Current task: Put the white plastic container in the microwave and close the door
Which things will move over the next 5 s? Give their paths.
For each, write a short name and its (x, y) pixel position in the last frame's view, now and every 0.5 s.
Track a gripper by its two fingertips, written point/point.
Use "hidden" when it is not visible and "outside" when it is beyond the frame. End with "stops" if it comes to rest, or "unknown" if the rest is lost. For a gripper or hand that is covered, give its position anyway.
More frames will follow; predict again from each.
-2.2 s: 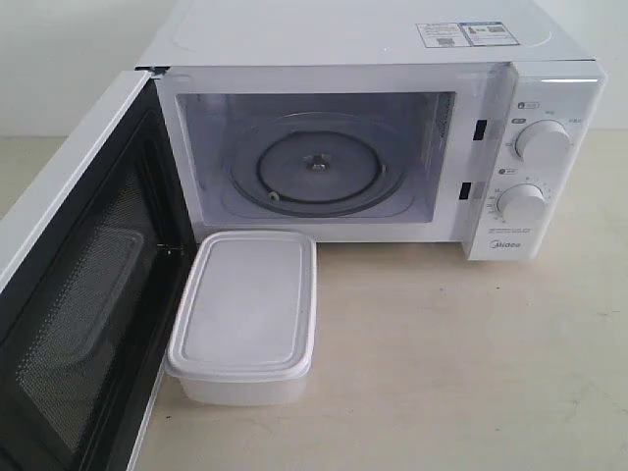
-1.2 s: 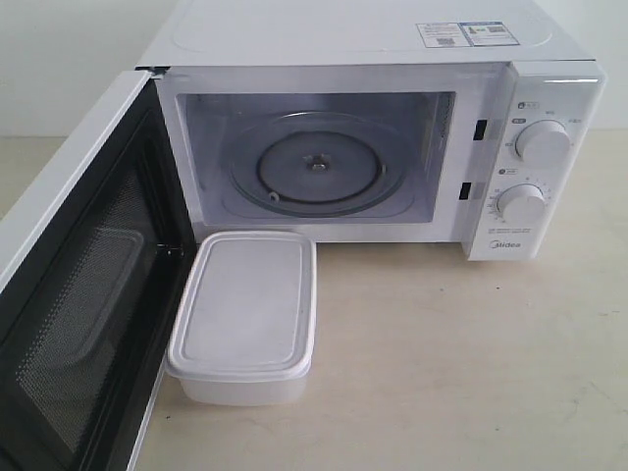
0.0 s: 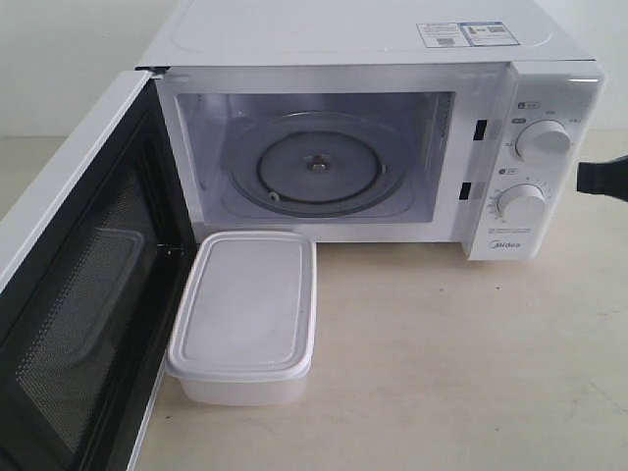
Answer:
robot's right gripper: (623, 166)/(623, 166) (502, 158)/(502, 158) (436, 231)/(436, 231) (347, 268)/(347, 268) (315, 284)/(315, 284) (320, 290)/(320, 290) (317, 292)/(340, 324) (291, 301)/(318, 330) (286, 314)/(313, 336) (296, 322)/(302, 327) (300, 311)/(304, 313)

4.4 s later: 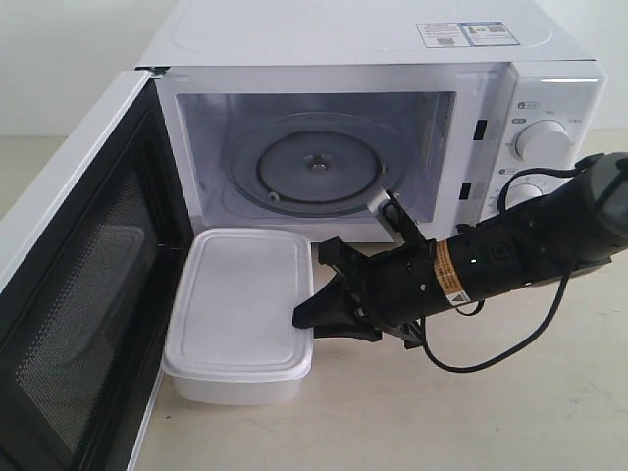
white plastic container: (240, 314) (244, 307) (254, 300) (281, 277) (285, 199) (319, 156) (329, 149) (322, 147) (316, 152) (313, 155) (311, 160)
robot's right gripper: (295, 322)/(302, 328) (299, 316)/(303, 319) (302, 295)/(306, 297) (335, 277)/(338, 278) (340, 205)/(342, 207) (368, 163)/(370, 167) (380, 155)/(382, 158) (362, 151)/(363, 154) (354, 152)/(356, 155) (352, 155)/(354, 157) (346, 151)/(357, 165)

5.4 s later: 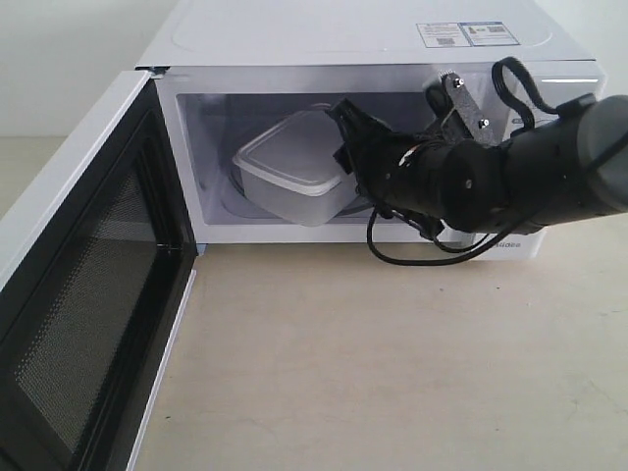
robot's right gripper: (338, 150)/(362, 179) (346, 198)/(346, 198) (364, 219)/(364, 219) (333, 211)/(333, 211) (303, 187)/(303, 187) (306, 159)/(306, 159) (388, 174)/(388, 174) (517, 229)/(517, 229) (518, 227)/(518, 227) (519, 225)/(519, 225) (520, 219)/(520, 219)

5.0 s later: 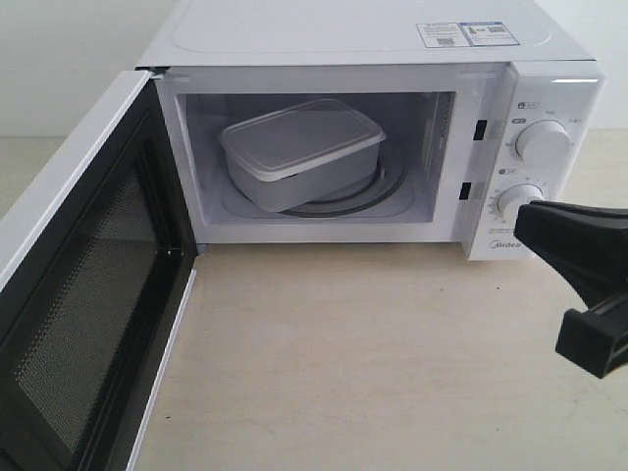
microwave door: (88, 292) (88, 292) (88, 292) (140, 301) (226, 292) (312, 231) (325, 185) (321, 172) (319, 167) stops
robot's left gripper: outside outside outside (44, 298)/(48, 298) (164, 280)/(167, 280) (222, 113)/(225, 112) (168, 42)/(171, 42) (44, 30)/(49, 30) outside outside outside
robot's right gripper: (520, 219)/(520, 219) (518, 232)/(518, 232) (518, 229)/(518, 229) (576, 123)/(576, 123) (625, 136)/(625, 136) (615, 165)/(615, 165) (500, 155)/(500, 155) (449, 127)/(449, 127) (418, 122)/(418, 122) (422, 118)/(422, 118) (554, 161)/(554, 161)

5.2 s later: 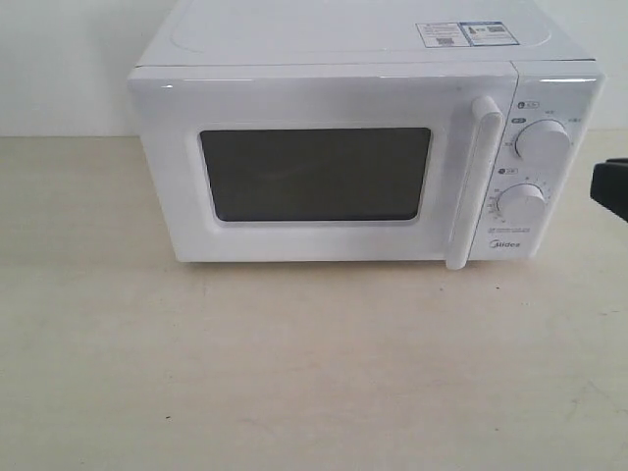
robot's right gripper: (595, 176)/(595, 176) (598, 187)/(598, 187) (597, 188)/(597, 188) outside outside outside outside outside stops

